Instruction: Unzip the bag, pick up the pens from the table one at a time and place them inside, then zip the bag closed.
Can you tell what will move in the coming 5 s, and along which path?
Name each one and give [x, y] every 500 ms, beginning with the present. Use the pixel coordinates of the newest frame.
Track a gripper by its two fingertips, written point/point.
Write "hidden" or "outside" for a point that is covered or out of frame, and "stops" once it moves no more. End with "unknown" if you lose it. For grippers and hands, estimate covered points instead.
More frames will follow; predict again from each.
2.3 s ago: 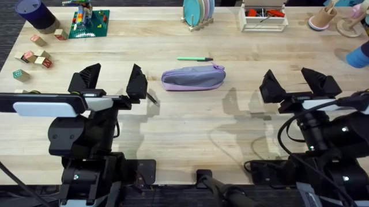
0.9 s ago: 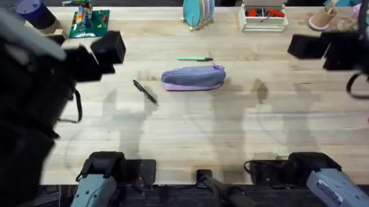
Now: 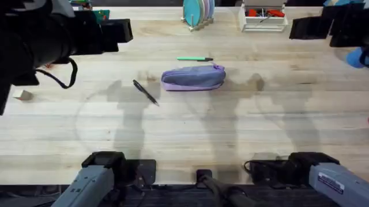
robot's left gripper: [77, 31]/[117, 28] [83, 39]/[120, 41] [124, 37]/[149, 50] [151, 53]/[162, 78] [155, 54]/[163, 80] [156, 57]/[164, 82] [162, 63]/[169, 84] [166, 70]/[170, 82] [169, 74]/[169, 74] stops
robot's right gripper: [296, 29]/[338, 27] [296, 29]/[338, 27] [297, 28]/[338, 26] [297, 28]/[338, 26] [297, 28]/[338, 26] [297, 28]/[338, 26] [297, 27]/[338, 26] [297, 27]/[338, 26] [288, 28]/[326, 26] [256, 40]/[280, 38] [248, 37]/[272, 38]

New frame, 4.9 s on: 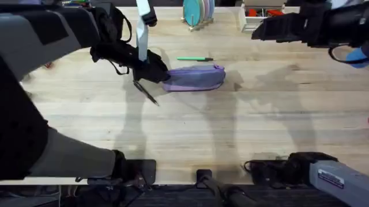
robot's right gripper: [253, 34]/[276, 36] [236, 45]/[261, 41] [227, 53]/[251, 51] [211, 59]/[232, 58] [203, 65]/[223, 62] [213, 64]/[217, 63] [216, 62]/[216, 62] [217, 55]/[217, 55] [217, 54]/[217, 54] [215, 57]/[215, 57] [204, 59]/[204, 59]

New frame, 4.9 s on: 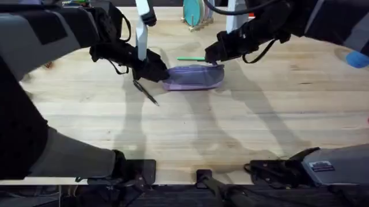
robot's left gripper: [168, 73]/[168, 73] [168, 73]/[168, 73] [168, 73]/[168, 73] [168, 73]/[168, 73] [168, 73]/[168, 73] [167, 68]/[170, 78] [166, 65]/[172, 85] [151, 44]/[158, 63] [142, 33]/[148, 57] stops
robot's right gripper: [207, 59]/[207, 59] [190, 58]/[190, 58] [163, 63]/[163, 63] [158, 62]/[158, 62] [156, 60]/[180, 54] [178, 63]/[199, 47] [186, 70]/[204, 50] [191, 61]/[209, 37] [196, 67]/[210, 41] [195, 55]/[201, 42] [197, 46]/[197, 46]

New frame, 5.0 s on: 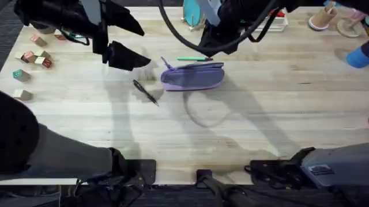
robot's right gripper: [197, 46]/[197, 46] [200, 50]/[200, 50] [198, 59]/[198, 59] [192, 66]/[192, 66] [191, 70]/[191, 70] [190, 82]/[192, 58] [189, 82]/[192, 58] [183, 60]/[193, 33] [190, 12]/outside outside [205, 3]/outside

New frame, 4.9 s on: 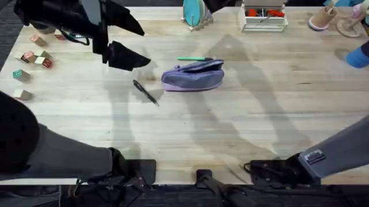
green pen: [195, 59] [195, 59] [195, 59] [195, 59] [195, 59] [195, 59] [195, 59] [194, 59] [197, 54] [202, 46] [208, 37]
robot's right gripper: [206, 2]/outside [201, 5]/outside [198, 28]/[215, 9] [191, 42]/[204, 24] [186, 58]/[197, 42] [187, 62]/[195, 51] [189, 61]/[195, 53] [192, 57]/[192, 57] [192, 55]/[192, 55] [206, 42]/[206, 42] [212, 31]/[212, 31]

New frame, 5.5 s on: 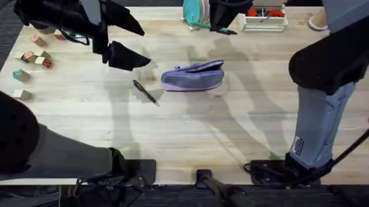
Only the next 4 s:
green pen: [214, 28] [231, 47] [241, 61] [238, 64] [228, 66] [214, 68] [207, 71] stops
robot's right gripper: [209, 27]/[209, 27] [225, 36]/[225, 36] [237, 66]/[237, 66] [234, 64]/[234, 64] [228, 67]/[228, 66] [212, 69]/[212, 69] [205, 71]/[203, 68] [210, 82]/[197, 60] [210, 82]/[197, 60]

